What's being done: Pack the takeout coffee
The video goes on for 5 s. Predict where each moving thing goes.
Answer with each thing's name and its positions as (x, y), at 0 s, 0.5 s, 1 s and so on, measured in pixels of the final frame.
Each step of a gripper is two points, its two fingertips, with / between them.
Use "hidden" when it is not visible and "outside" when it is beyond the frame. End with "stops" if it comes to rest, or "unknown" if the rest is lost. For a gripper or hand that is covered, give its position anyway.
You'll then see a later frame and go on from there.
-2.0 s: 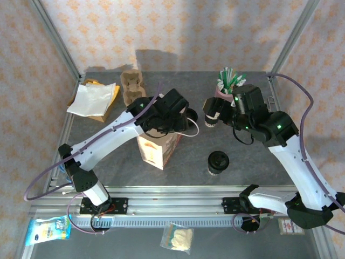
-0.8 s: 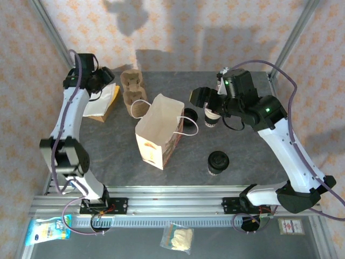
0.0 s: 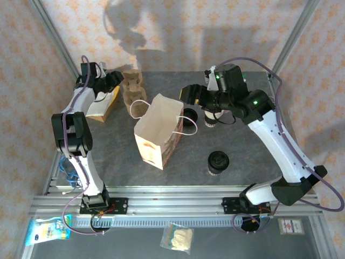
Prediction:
cardboard cup carrier: (134, 90) (134, 90) (134, 90) (134, 89) (133, 86) (130, 64) (135, 60) (151, 83) (157, 101) (160, 113) (160, 119)
robot's left gripper: (117, 83)/(123, 77) (119, 83)/(124, 78) (122, 80)/(125, 76) (123, 79)/(124, 78) (122, 77)/(123, 77) (114, 58)/(115, 57) (117, 42)/(117, 42) (138, 69)/(138, 69) (152, 91)/(152, 91) (154, 99)/(154, 99) (154, 106)/(155, 106)
robot's right gripper: (182, 96)/(196, 101) (181, 96)/(195, 101) (180, 96)/(193, 101) (179, 96)/(193, 101) (180, 88)/(194, 94) (185, 74)/(200, 81) (191, 93)/(207, 98) (194, 115)/(210, 120) (190, 122)/(203, 127) (190, 89)/(202, 94) (187, 97)/(197, 99)

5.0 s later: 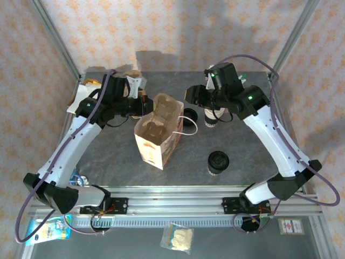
printed paper bag: (159, 131) (160, 131) (160, 131) (161, 131) (161, 132) (162, 133) (161, 133) (160, 134) (157, 130) (153, 126) (153, 125)
cardboard cup carrier: (160, 119) (161, 122) (162, 125) (162, 128) (163, 131) (164, 132) (163, 133) (161, 133) (158, 133) (155, 132) (154, 133)
robot's left gripper: (154, 106)/(155, 106) (155, 108)/(155, 107) (156, 115)/(156, 115) (157, 117)/(157, 117) (161, 118)/(161, 118) (162, 119)/(162, 119) (163, 122)/(163, 122) (162, 122)/(164, 122) (157, 124)/(168, 123) (151, 118)/(170, 116) (150, 117)/(169, 115)
robot's right gripper: (187, 97)/(197, 99) (181, 93)/(190, 95) (174, 97)/(183, 97) (177, 102)/(185, 102) (178, 109)/(186, 109) (178, 108)/(187, 108) (178, 109)/(186, 109) (177, 112)/(186, 112) (177, 112)/(186, 112) (178, 110)/(187, 110) (177, 106)/(188, 106)

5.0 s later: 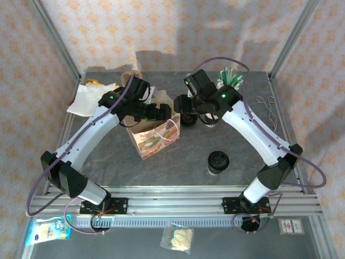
robot's left gripper: (150, 117)/(169, 115) (142, 98)/(162, 95) (122, 101)/(142, 98) (120, 96)/(138, 96) (120, 90)/(136, 90) (123, 92)/(142, 94) (130, 97)/(143, 101) (137, 99)/(142, 101) (138, 101)/(139, 102) (139, 106)/(139, 106) (135, 106)/(142, 106)
robot's right gripper: (177, 106)/(188, 106) (173, 100)/(188, 100) (174, 103)/(190, 104) (179, 94)/(194, 99) (179, 99)/(194, 105) (172, 120)/(187, 126) (165, 133)/(174, 137) (168, 133)/(170, 134) (182, 121)/(183, 122) (183, 117)/(185, 118) (181, 113)/(183, 114)

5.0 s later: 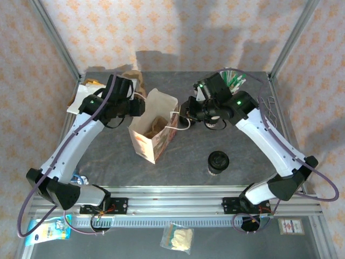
printed paper bag: (154, 125) (153, 126) (155, 126) (161, 127) (166, 128) (166, 128) (156, 125) stops
cardboard cup carrier: (155, 131) (155, 131) (157, 132) (162, 133) (167, 134) (167, 134) (153, 131) (156, 132) stops
robot's left gripper: (135, 106)/(142, 106) (125, 89)/(142, 87) (148, 108)/(159, 107) (144, 97)/(157, 95) (134, 109)/(151, 109) (144, 111)/(156, 112) (145, 113)/(146, 113) (140, 118)/(140, 118) (131, 114)/(146, 108) (116, 91)/(139, 87) (131, 94)/(153, 97)
robot's right gripper: (181, 113)/(183, 114) (181, 113)/(183, 114) (181, 116)/(193, 121) (180, 120)/(180, 120) (187, 118)/(193, 122) (190, 107)/(200, 114) (192, 103)/(203, 110) (196, 100)/(207, 108) (201, 104)/(216, 112) (214, 124)/(231, 131) (217, 130)/(234, 137)

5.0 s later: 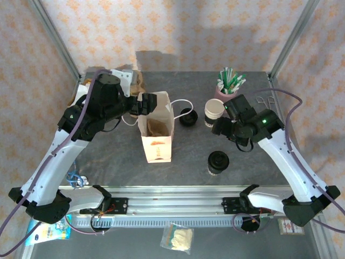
coffee cup with black lid: (218, 163) (218, 163) (218, 163) (218, 163) (218, 163) (219, 163) (219, 163) (219, 163) (218, 156) (215, 131) (210, 113)
robot's left gripper: (132, 94)/(154, 97) (138, 94)/(159, 100) (151, 104)/(168, 120) (145, 106)/(163, 122) (145, 107)/(163, 123) (145, 107)/(163, 123) (145, 107)/(163, 123) (145, 107)/(163, 123) (140, 104)/(160, 119) (132, 99)/(155, 106) (131, 99)/(155, 105)
robot's right gripper: (217, 130)/(235, 137) (217, 144)/(234, 150) (210, 157)/(228, 161) (211, 158)/(228, 161) (211, 157)/(229, 160) (212, 159)/(229, 162) (213, 160)/(228, 162) (213, 160)/(228, 162) (212, 154)/(226, 156) (212, 129)/(225, 134) (216, 116)/(229, 122)

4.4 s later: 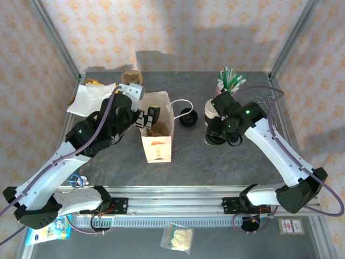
coffee cup with black lid: (216, 135) (211, 117) (206, 98) (195, 83) (172, 91) (160, 102) (156, 110) (157, 116) (159, 123) (160, 130) (160, 133)
robot's left gripper: (131, 99)/(155, 106) (131, 99)/(155, 105) (132, 99)/(156, 103) (114, 98)/(138, 95) (123, 111)/(144, 109) (100, 107)/(122, 101) (96, 112)/(119, 106) (102, 116)/(125, 112) (115, 121)/(136, 118) (117, 122)/(137, 118) (119, 121)/(139, 117)
robot's right gripper: (212, 132)/(225, 136) (215, 123)/(228, 128) (216, 91)/(229, 98) (195, 80)/(208, 86) (172, 88)/(185, 92) (157, 98)/(171, 101) (150, 108)/(164, 109) (152, 114)/(165, 112) (155, 126)/(168, 124) (156, 131)/(169, 130) (156, 137)/(169, 135)

